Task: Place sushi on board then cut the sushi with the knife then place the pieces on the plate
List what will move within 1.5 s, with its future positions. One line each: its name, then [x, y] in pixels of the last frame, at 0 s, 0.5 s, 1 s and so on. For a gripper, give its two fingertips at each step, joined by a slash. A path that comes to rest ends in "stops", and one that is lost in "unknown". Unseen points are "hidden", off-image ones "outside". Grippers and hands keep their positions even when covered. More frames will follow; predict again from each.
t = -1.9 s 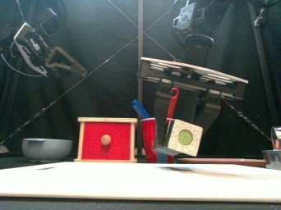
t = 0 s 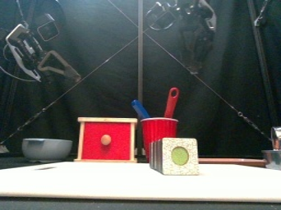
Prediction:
left gripper: [79, 79]/[78, 81] [76, 85]/[74, 87] stops
right gripper: [194, 73]/[188, 74] [168, 79]/[165, 85] [163, 95]/[161, 100] [170, 106]/[167, 110]

